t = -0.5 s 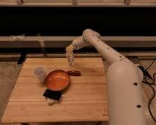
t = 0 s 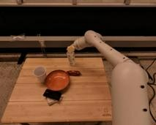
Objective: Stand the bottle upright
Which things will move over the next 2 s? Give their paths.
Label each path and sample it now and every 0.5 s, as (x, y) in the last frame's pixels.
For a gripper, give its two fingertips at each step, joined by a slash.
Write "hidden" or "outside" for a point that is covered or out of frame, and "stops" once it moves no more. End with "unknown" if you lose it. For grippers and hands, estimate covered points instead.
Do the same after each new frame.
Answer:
robot's right gripper: (69, 49)/(69, 48) (69, 49)/(70, 48) (67, 53)/(73, 46) (66, 54)/(74, 46) (68, 54)/(76, 46)

